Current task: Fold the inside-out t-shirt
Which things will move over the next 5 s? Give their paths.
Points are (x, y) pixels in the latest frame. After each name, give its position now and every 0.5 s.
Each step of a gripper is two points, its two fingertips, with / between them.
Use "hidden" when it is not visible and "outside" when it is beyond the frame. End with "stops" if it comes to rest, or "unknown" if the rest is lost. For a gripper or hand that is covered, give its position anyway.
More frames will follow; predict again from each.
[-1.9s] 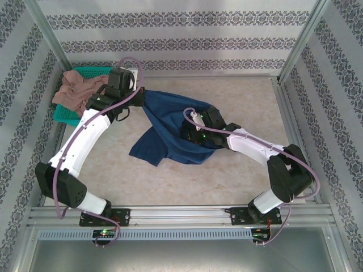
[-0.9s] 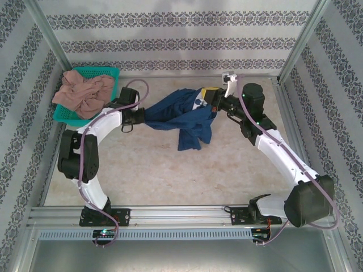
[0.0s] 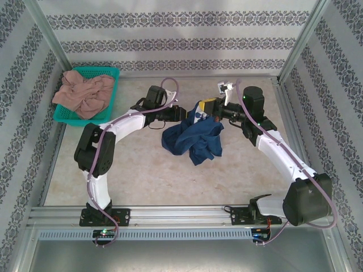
navy blue t-shirt: (195, 134) (196, 116) (195, 115) (193, 114) (194, 118) (198, 130) (201, 141) (203, 149) stops
robot's left gripper: (184, 115)/(186, 115) (169, 122)/(172, 121) (158, 119)/(168, 119) (186, 98)/(191, 99) (163, 72)/(164, 72) (175, 61)/(175, 61) (191, 111)/(191, 111) (197, 156)/(203, 164) (187, 145)/(195, 150) (182, 133)/(182, 133) (187, 143)/(195, 147)
robot's right gripper: (200, 103)/(200, 103) (208, 78)/(208, 77) (203, 84)/(203, 84) (200, 77)/(200, 77) (206, 73)/(207, 73) (212, 63)/(212, 63) (218, 92)/(219, 92) (229, 155)/(230, 155) (230, 150)/(230, 150) (233, 137)/(233, 137) (231, 136)/(231, 136)

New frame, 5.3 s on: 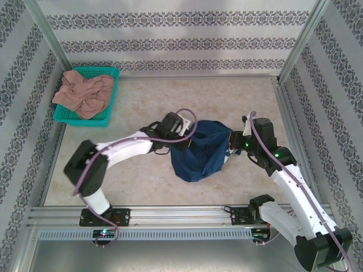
navy blue t-shirt: (202, 149) (198, 127) (194, 105) (195, 116) (196, 135) (196, 139) (196, 140) (196, 143) (195, 145) (194, 146) (194, 148)
robot's left gripper: (188, 141)/(188, 141) (162, 96)/(162, 96) (148, 63)/(148, 63) (183, 87)/(183, 87) (139, 148)/(149, 149) (165, 148)/(175, 151) (172, 143)/(172, 143) (160, 137)/(160, 137) (158, 142)/(158, 142) (149, 141)/(149, 141) (154, 143)/(165, 148)
robot's right gripper: (232, 135)/(232, 135) (227, 113)/(227, 113) (227, 78)/(227, 78) (250, 57)/(251, 57) (184, 115)/(192, 112) (198, 149)/(209, 146) (210, 139)/(211, 139) (212, 133)/(217, 133) (190, 151)/(202, 143) (202, 151)/(203, 150) (194, 141)/(194, 141)

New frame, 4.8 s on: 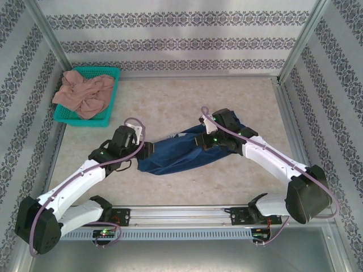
robot's left gripper: (143, 145)/(152, 146) (172, 141)/(183, 150) (185, 138)/(185, 138) (184, 141)/(184, 141) (171, 137)/(173, 137) (155, 140)/(167, 144) (168, 151)/(175, 153) (176, 146)/(177, 147) (172, 141)/(173, 141) (171, 144)/(171, 144) (171, 144)/(171, 144)
robot's right gripper: (197, 141)/(197, 140) (193, 142)/(194, 142) (200, 149)/(208, 147) (185, 156)/(199, 151) (193, 145)/(194, 145) (189, 146)/(189, 146) (190, 145)/(190, 145) (192, 146)/(192, 146) (200, 142)/(200, 142) (200, 149)/(207, 146) (185, 156)/(196, 146)

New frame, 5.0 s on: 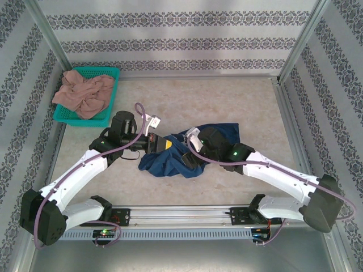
robot's left gripper: (171, 144)/(171, 144) (156, 139)/(160, 140) (156, 145)/(165, 149) (178, 147)/(178, 147) (180, 151)/(180, 151) (180, 151)/(180, 151) (180, 151)/(180, 151) (179, 150)/(180, 150) (175, 145)/(175, 146) (159, 140)/(166, 146) (182, 148)/(183, 149)
robot's right gripper: (185, 156)/(196, 146) (179, 147)/(179, 147) (180, 139)/(181, 139) (189, 139)/(189, 139) (201, 138)/(206, 137) (195, 157)/(200, 152) (185, 158)/(188, 154) (184, 154)/(185, 153) (192, 146)/(193, 145) (190, 142)/(190, 142) (190, 142)/(191, 142)

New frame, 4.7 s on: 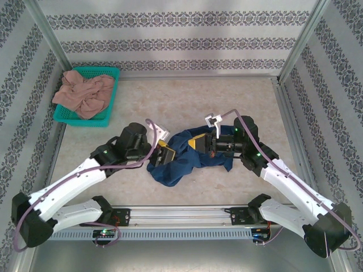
robot's left gripper: (168, 147)/(175, 153) (185, 147)/(185, 148) (180, 151)/(180, 151) (179, 150)/(179, 150) (178, 150)/(178, 150) (170, 144)/(170, 144) (159, 143)/(166, 146) (174, 155)/(181, 163) (181, 151)/(186, 156) (179, 151)/(181, 154) (171, 144)/(171, 144)
robot's right gripper: (189, 142)/(189, 142) (196, 139)/(196, 139) (200, 144)/(204, 142) (187, 159)/(193, 154) (192, 149)/(192, 149) (199, 145)/(199, 145) (199, 144)/(200, 144) (198, 143)/(198, 143) (198, 143)/(198, 143) (199, 143)/(199, 143) (204, 132)/(204, 131)

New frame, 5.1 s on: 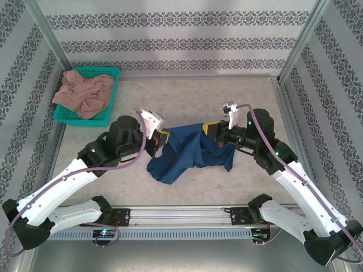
navy blue t-shirt: (190, 150) (190, 154) (189, 159) (190, 160) (192, 141) (190, 128) (189, 130) (191, 132) (193, 135) (193, 141) (192, 143)
robot's left gripper: (168, 134)/(168, 134) (162, 126)/(162, 126) (173, 172)/(179, 180) (161, 142)/(174, 141) (168, 131)/(169, 131) (152, 121)/(157, 123) (158, 135)/(172, 137) (170, 133)/(170, 133) (151, 122)/(151, 122) (146, 133)/(146, 133) (157, 140)/(157, 140)
robot's right gripper: (204, 126)/(205, 126) (199, 117)/(199, 117) (216, 159)/(225, 159) (199, 128)/(213, 127) (203, 126)/(203, 126) (230, 103)/(235, 102) (212, 136)/(226, 137) (191, 111)/(202, 112) (203, 112)/(203, 112) (206, 131)/(206, 130) (185, 158)/(200, 148)

